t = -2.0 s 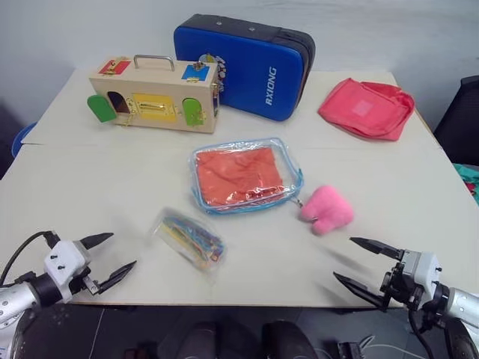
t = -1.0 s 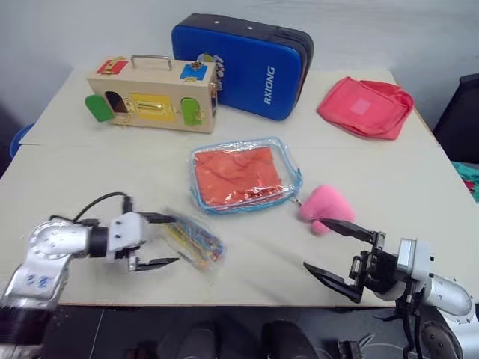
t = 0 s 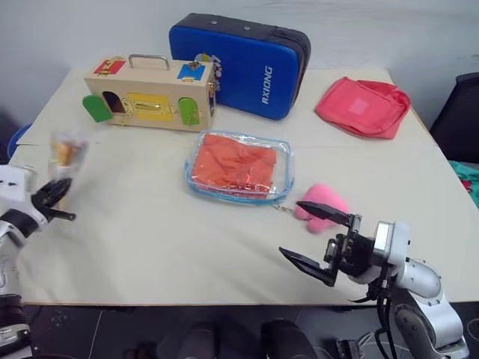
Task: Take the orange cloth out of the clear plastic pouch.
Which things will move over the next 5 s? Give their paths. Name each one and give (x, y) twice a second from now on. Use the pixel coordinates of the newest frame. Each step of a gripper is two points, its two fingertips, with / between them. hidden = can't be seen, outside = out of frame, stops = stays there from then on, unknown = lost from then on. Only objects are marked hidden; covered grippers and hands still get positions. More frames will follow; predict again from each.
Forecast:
clear bag of colorful items: (66, 168) (65, 192) (65, 197) stops
pink plush keychain: (322, 208) (324, 209) (320, 208) (313, 207) (315, 208) (311, 212) (288, 226) (265, 233) (263, 229) (260, 228) (248, 224)
left gripper: (72, 178)/(70, 182) (51, 166)/(75, 174) (145, 191)/(160, 219) (174, 202)/(186, 234) (185, 204)/(196, 238) (192, 206)/(202, 242) (197, 204)/(207, 239) (220, 200)/(229, 234) (252, 211)/(260, 236) (258, 219)/(266, 232) (246, 219)/(251, 226)
right gripper: (296, 203)/(278, 248) (299, 206)/(283, 245) (335, 200)/(320, 229) (320, 220)/(317, 229) (308, 213)/(305, 223) (325, 200)/(318, 221) (304, 216)/(301, 230) (281, 212)/(279, 242) (299, 179)/(296, 212) (286, 174)/(285, 196) (281, 190)/(281, 195)

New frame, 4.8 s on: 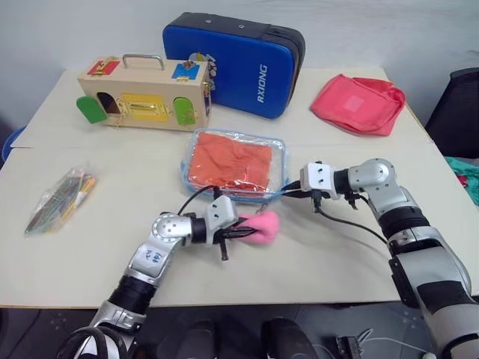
clear pouch with blue trim: (236, 166) (237, 166) (249, 176) (257, 184) (264, 185) (265, 184) (266, 184) (274, 189) (273, 197) (270, 200) (269, 201)
orange cloth: (230, 164) (231, 163) (243, 173) (250, 182) (257, 182) (258, 181) (259, 180) (268, 186) (267, 194) (263, 196) (263, 198)
pink plush keychain: (254, 227) (237, 219) (194, 195) (162, 181) (180, 188) (178, 189) (177, 190) (188, 191) (192, 194) stops
left gripper: (251, 220)/(257, 230) (239, 218)/(241, 221) (195, 191)/(197, 197) (163, 177)/(165, 182) (144, 147)/(162, 182) (187, 163)/(193, 188) (229, 179)/(225, 194) (239, 184)/(238, 190) (238, 199)/(237, 210) (234, 206)/(231, 221) (232, 205)/(229, 217)
right gripper: (281, 189)/(281, 194) (281, 192)/(281, 196) (292, 205)/(293, 208) (302, 211)/(303, 218) (337, 209)/(330, 251) (329, 219)/(320, 261) (320, 229)/(311, 271) (286, 221)/(275, 262) (317, 222)/(300, 259) (347, 225)/(327, 261) (341, 227)/(323, 264)

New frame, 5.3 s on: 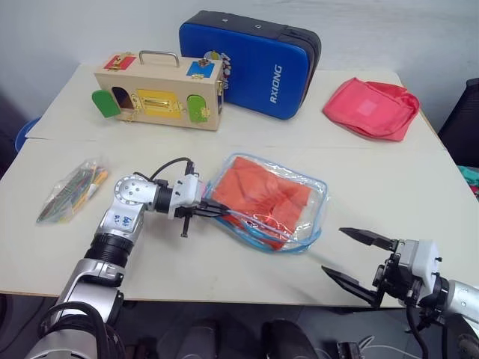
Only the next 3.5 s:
clear pouch with blue trim: (268, 203) (276, 187) (275, 182) (274, 181) (271, 179) (266, 178) (255, 183) (239, 179)
orange cloth: (261, 200) (270, 184) (267, 180) (265, 178) (263, 179) (269, 184) (318, 191) (397, 182)
pink plush keychain: (191, 194) (192, 195) (195, 197) (195, 197) (195, 196) (193, 195) (181, 198) (167, 198)
left gripper: (230, 208)/(229, 213) (247, 184)/(246, 188) (250, 184)/(249, 188) (250, 186)/(249, 190) (246, 178)/(245, 181) (237, 163)/(236, 166) (222, 174)/(221, 177) (206, 177)/(204, 180)
right gripper: (338, 229)/(321, 266) (275, 208)/(259, 238) (265, 195)/(250, 212) (260, 193)/(251, 208) (258, 189)/(253, 199) (275, 188)/(272, 193) (331, 184)/(332, 188) (404, 182)/(403, 187)

